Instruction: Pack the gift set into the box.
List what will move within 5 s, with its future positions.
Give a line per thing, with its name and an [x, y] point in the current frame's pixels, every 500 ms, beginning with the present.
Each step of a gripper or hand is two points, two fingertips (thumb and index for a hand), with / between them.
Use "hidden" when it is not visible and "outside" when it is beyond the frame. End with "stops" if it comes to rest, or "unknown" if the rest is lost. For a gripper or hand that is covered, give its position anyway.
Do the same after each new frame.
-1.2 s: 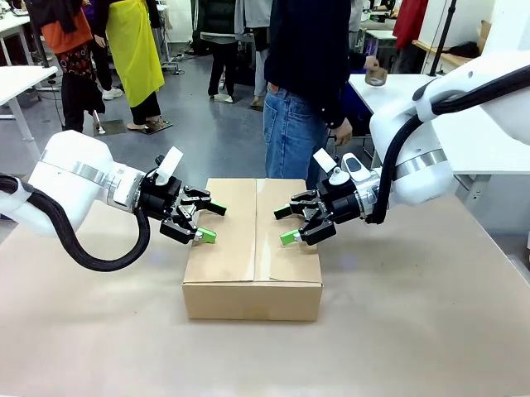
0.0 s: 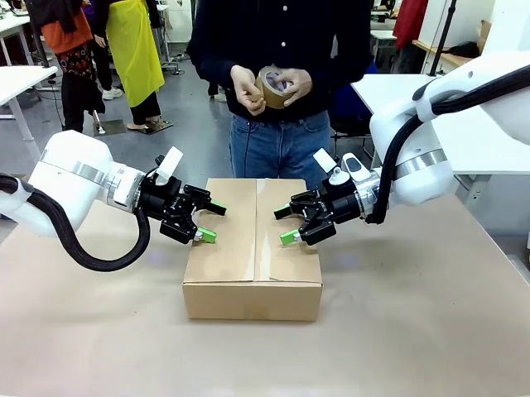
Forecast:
strip of brown packing tape: hidden hidden [268, 174] [265, 206] [262, 222] [260, 225] [260, 225] [259, 226] [258, 227] [257, 231] [257, 235]
hand on the left: [259, 92]/[263, 99] [260, 145]/[258, 153] [260, 197]/[253, 207] [261, 276]/[252, 283] [259, 304]/[246, 310] [277, 294]/[255, 310] [291, 276]/[266, 308] [288, 247]/[267, 290] [281, 210]/[267, 256] [278, 187]/[268, 228] [275, 165]/[269, 200]
hand on the right: [277, 79]/[283, 92] [272, 96]/[282, 111] [268, 113]/[281, 130] [264, 134]/[276, 150] [260, 140]/[273, 157] [258, 141]/[272, 158] [257, 142]/[272, 158] [256, 146]/[271, 160] [255, 151]/[269, 164] [258, 156]/[271, 169] [262, 162]/[272, 174]

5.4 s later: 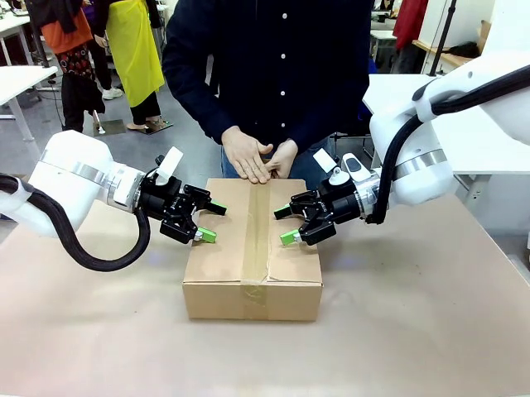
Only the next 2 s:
hand on the left: [272, 146]/[269, 178] [270, 160]/[263, 181] [268, 174]/[258, 184] outside outside
hand on the right: [264, 167]/[273, 179] [287, 176]/[294, 186] [309, 185]/[314, 193] [308, 188]/[314, 196] [308, 190]/[314, 199]
robot's left gripper: [215, 239]/[226, 212] [215, 239]/[226, 212] [215, 239]/[226, 212] [170, 222]/[197, 211] [20, 164]/[63, 183]
robot's right gripper: [277, 217]/[281, 238] [277, 217]/[281, 238] [276, 217]/[281, 238] [304, 194]/[317, 199] [444, 193]/[447, 179]

